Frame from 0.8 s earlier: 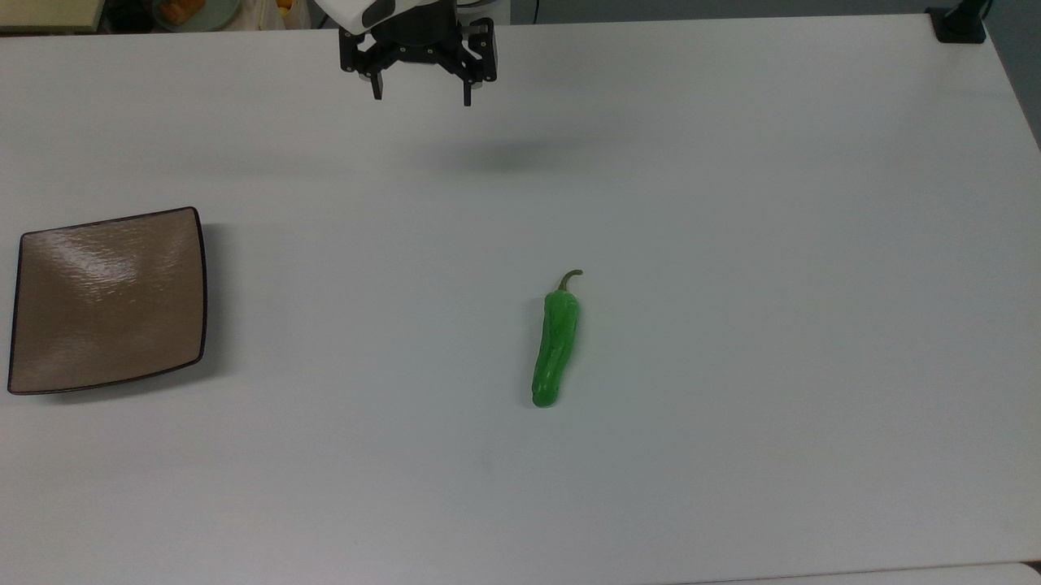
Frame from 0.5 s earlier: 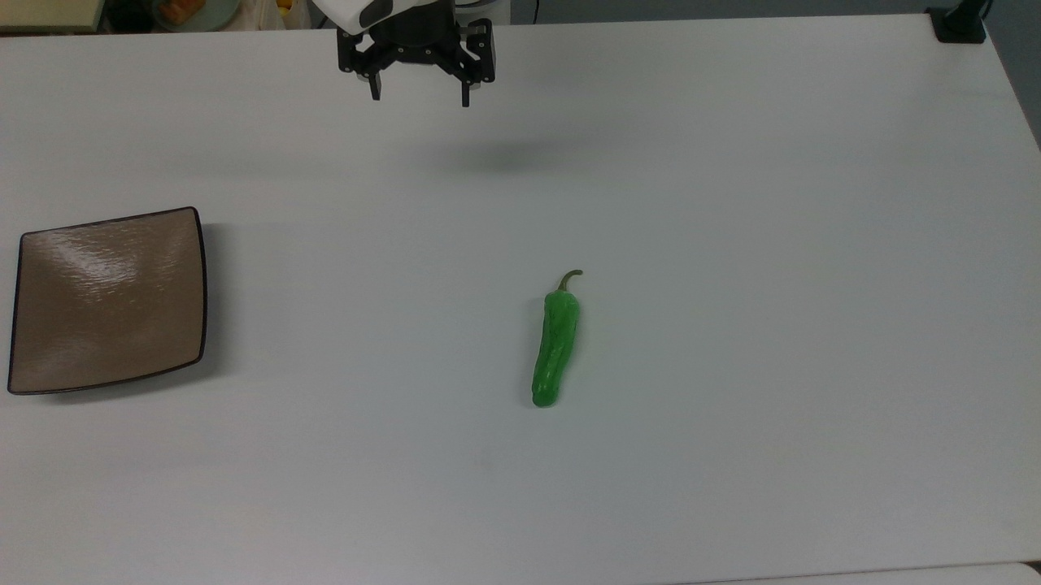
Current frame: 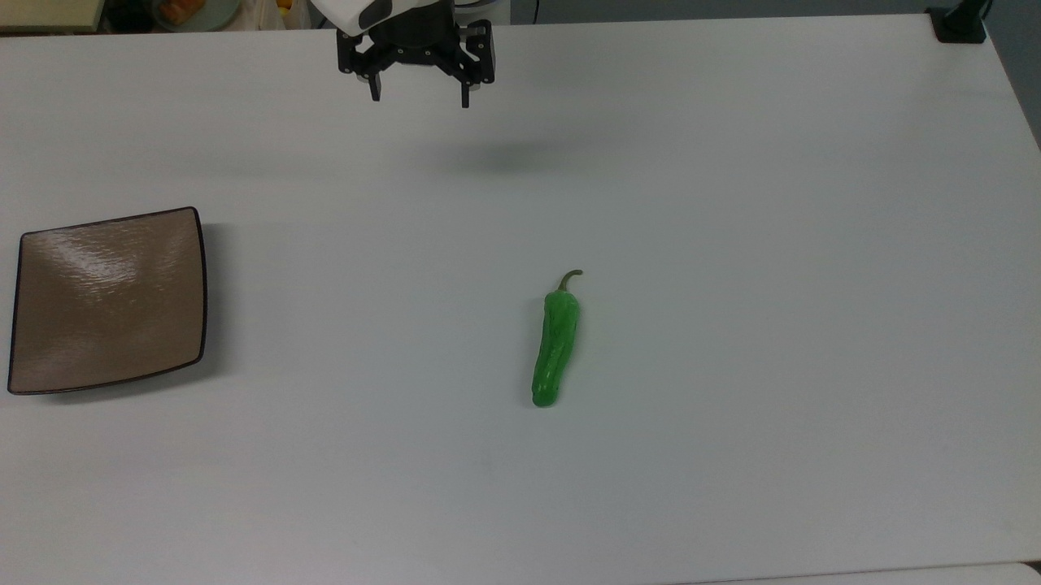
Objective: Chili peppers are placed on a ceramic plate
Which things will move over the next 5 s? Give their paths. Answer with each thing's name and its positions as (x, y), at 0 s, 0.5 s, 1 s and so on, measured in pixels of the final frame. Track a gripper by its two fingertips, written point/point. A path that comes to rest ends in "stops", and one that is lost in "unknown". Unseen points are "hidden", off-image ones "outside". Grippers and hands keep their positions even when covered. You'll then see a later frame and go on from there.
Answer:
green chili pepper: (556, 343) (556, 343) (556, 343) (556, 343) (556, 343) (551, 342) (519, 334) (353, 300) (202, 275) (125, 267) (120, 284)
gripper: (379, 95)/(460, 101) (384, 117)/(462, 132) (433, 206)/(502, 232) (501, 292)/(567, 315) (516, 318)/(581, 340) (541, 336)/(567, 344) (520, 332)/(547, 341) (371, 282)/(400, 292) (182, 257)/(211, 268) (108, 244)/(164, 269) (137, 222)/(207, 252)

